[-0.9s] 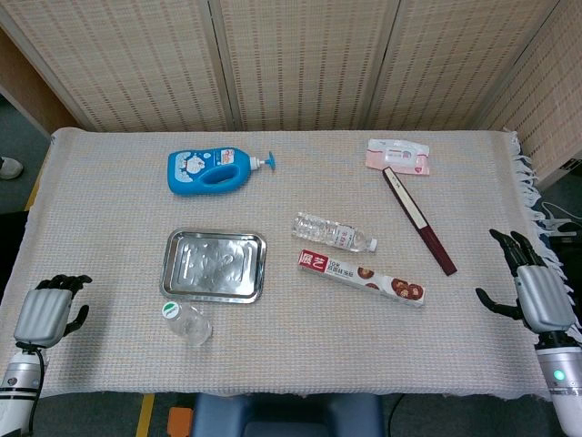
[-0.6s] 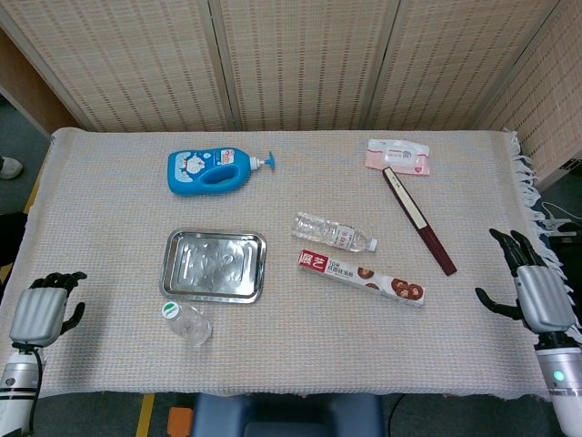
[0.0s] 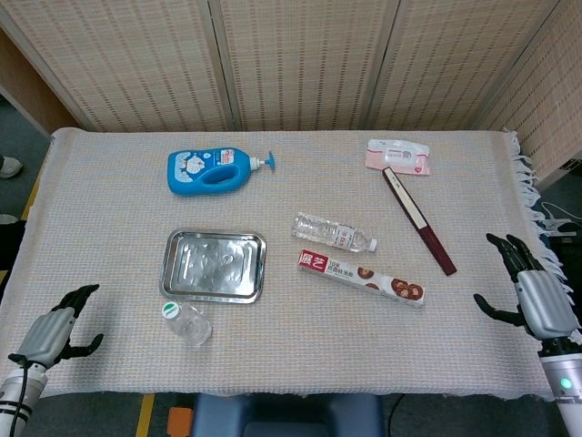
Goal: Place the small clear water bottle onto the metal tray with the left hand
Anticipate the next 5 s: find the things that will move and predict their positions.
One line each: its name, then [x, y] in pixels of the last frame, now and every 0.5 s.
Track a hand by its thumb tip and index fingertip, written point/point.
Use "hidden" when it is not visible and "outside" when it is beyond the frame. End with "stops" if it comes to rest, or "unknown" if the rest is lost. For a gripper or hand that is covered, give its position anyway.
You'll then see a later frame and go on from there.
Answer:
clear water bottle with green and white cap: [188, 323] [188, 323] [188, 323] [192, 323] [189, 319] [161, 285] [143, 245] [143, 236] [133, 234] [129, 233] [129, 222]
left robot hand: [102, 335]/[98, 286] [152, 330]/[143, 280] [186, 339]/[181, 286] [201, 332]/[193, 280] [201, 318]/[197, 285] [176, 281]/[175, 263] [157, 239]/[155, 224] [153, 226]/[151, 215] [151, 229]/[147, 217] [149, 228]/[145, 215] [149, 217]/[144, 203]

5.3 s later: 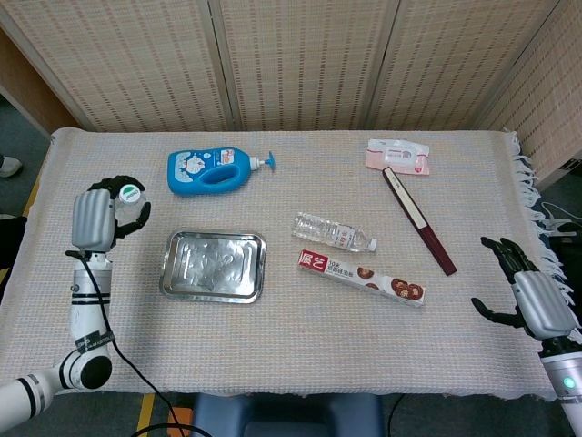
clear water bottle with green and white cap: [131, 208] [138, 207] [165, 237] [176, 241] [187, 239] [186, 238] [175, 230] [183, 235] [185, 240] stops
left robot hand: [149, 203]/[145, 188] [156, 202]/[153, 188] [178, 228]/[174, 215] [190, 231]/[184, 219] [200, 228]/[190, 212] [201, 230]/[177, 193] [190, 224]/[164, 182] [196, 226]/[167, 185] [196, 229]/[167, 191] [194, 227]/[167, 187] [173, 222]/[153, 176]
right robot hand: [472, 299]/[481, 239] [471, 299]/[480, 239] [469, 300]/[476, 239] [468, 299]/[475, 239] [465, 301]/[471, 241] stops

